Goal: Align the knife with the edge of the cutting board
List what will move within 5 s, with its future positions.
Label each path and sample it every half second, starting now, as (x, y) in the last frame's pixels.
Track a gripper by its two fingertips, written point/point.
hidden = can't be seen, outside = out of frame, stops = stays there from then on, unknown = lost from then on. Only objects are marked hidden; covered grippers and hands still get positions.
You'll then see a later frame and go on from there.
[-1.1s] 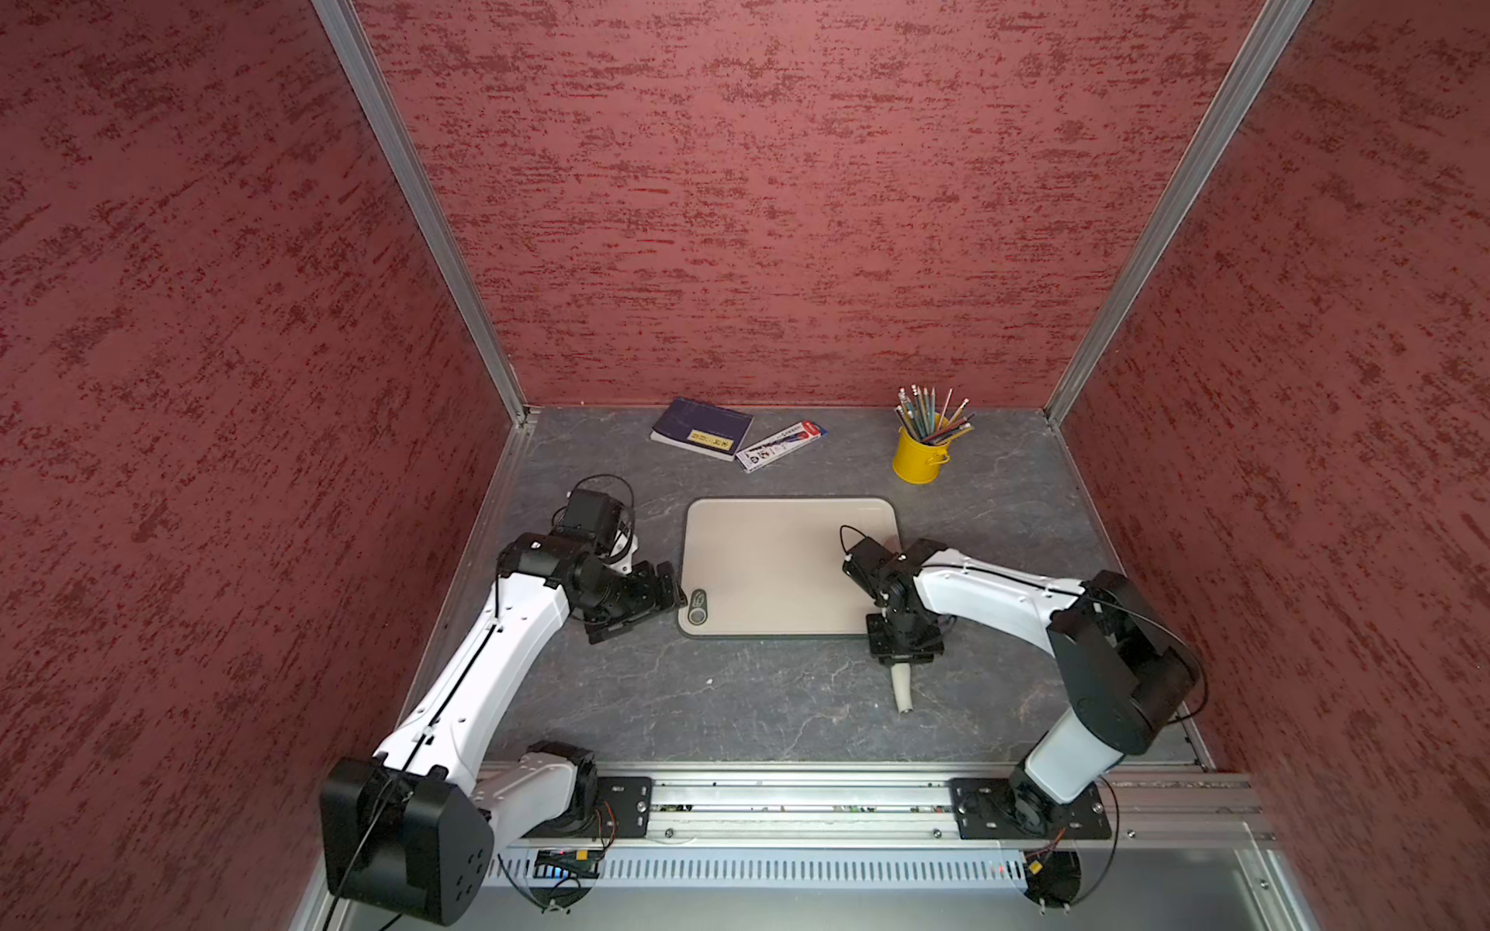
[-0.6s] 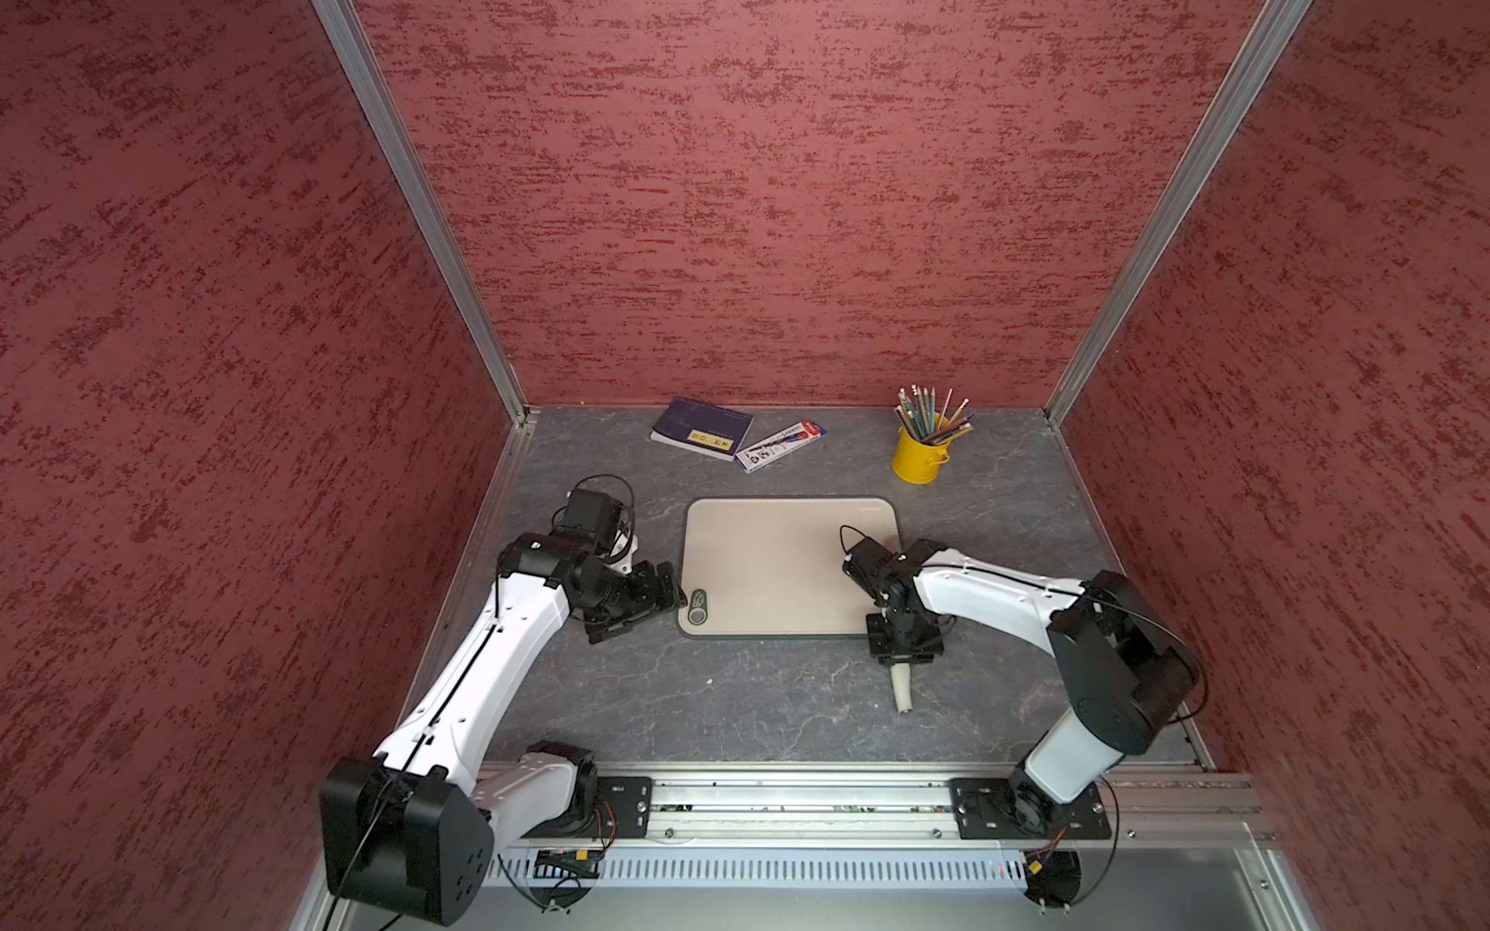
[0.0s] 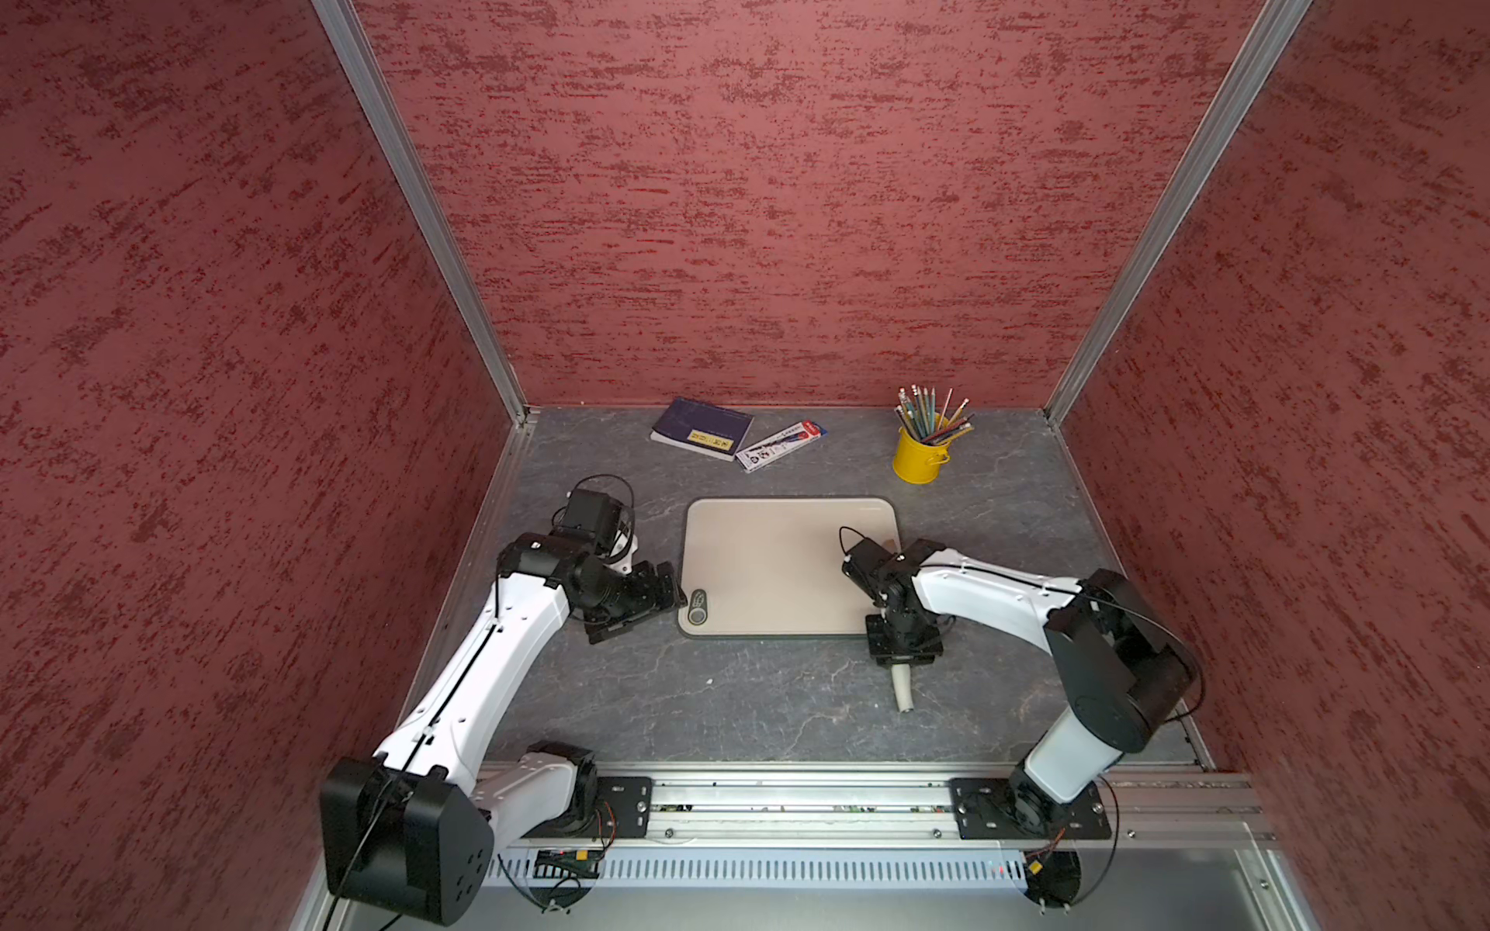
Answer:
robot's left gripper: (633, 624)/(685, 602) (633, 624)/(685, 602) (633, 624)/(685, 602) (633, 624)/(685, 602) (634, 624)/(687, 603) (634, 624)/(687, 603) (634, 625)/(687, 603) (623, 618)/(679, 595) (577, 570)/(635, 552) (569, 552)/(628, 540) (572, 536)/(629, 527)
robot's right gripper: (888, 664)/(910, 663) (888, 665)/(909, 664) (890, 664)/(909, 663) (891, 662)/(911, 662) (890, 661)/(911, 662) (885, 662)/(916, 662) (873, 660)/(931, 660) (874, 581)/(936, 575) (950, 514)/(1020, 522) (988, 546)/(1050, 563) (974, 526)/(1031, 539)

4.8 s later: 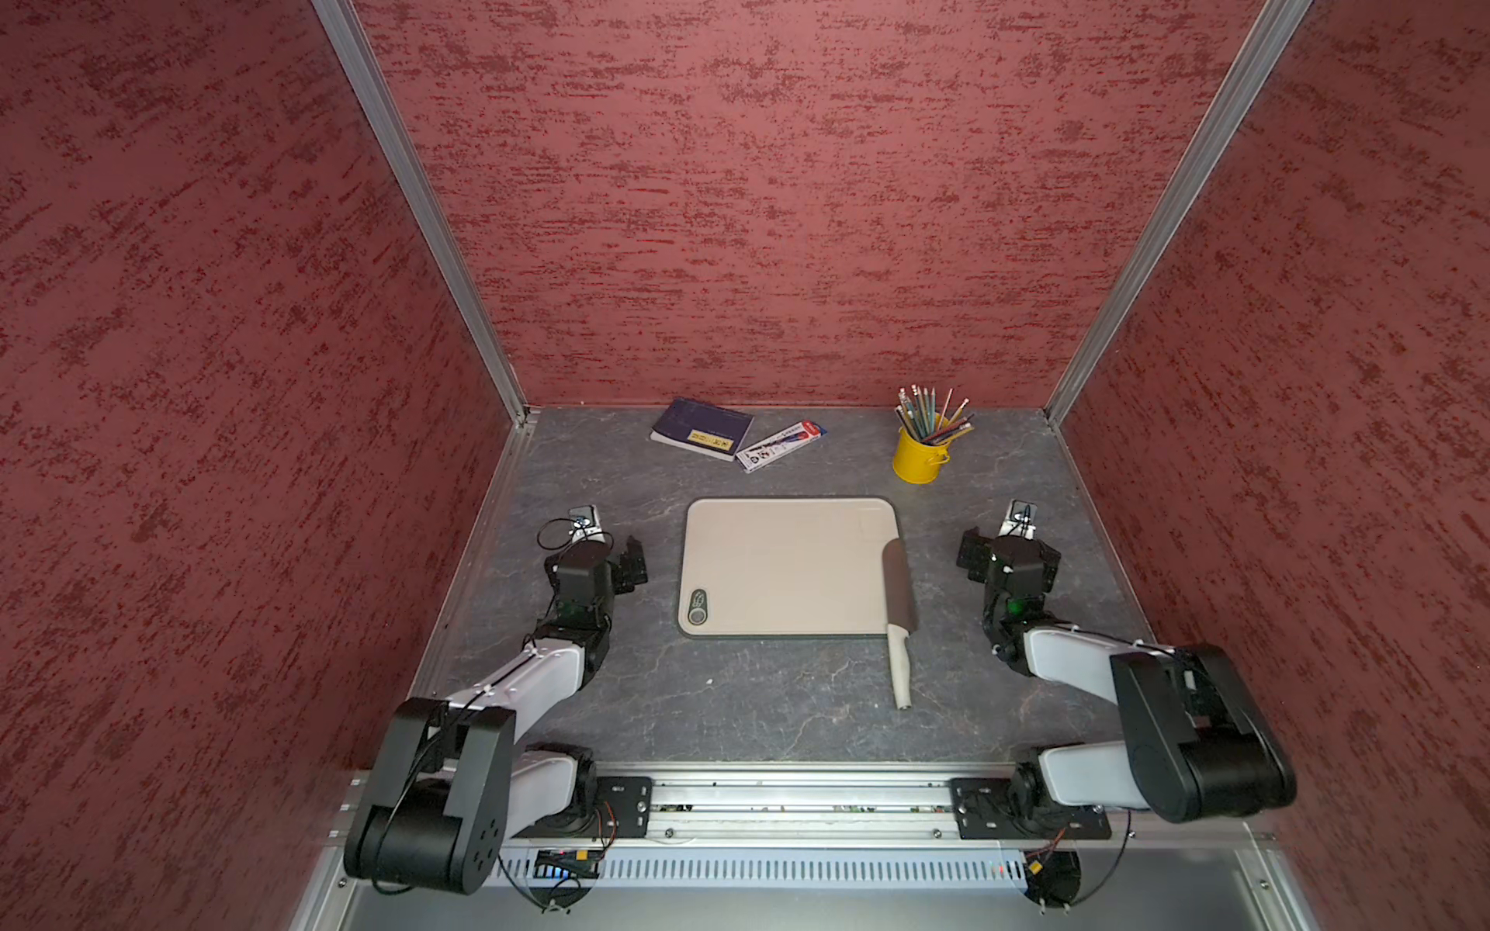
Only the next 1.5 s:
robot's left gripper: (572, 549)/(630, 539) (581, 518)/(637, 513) stops
robot's right gripper: (980, 530)/(1039, 544) (959, 516)/(1015, 525) stops

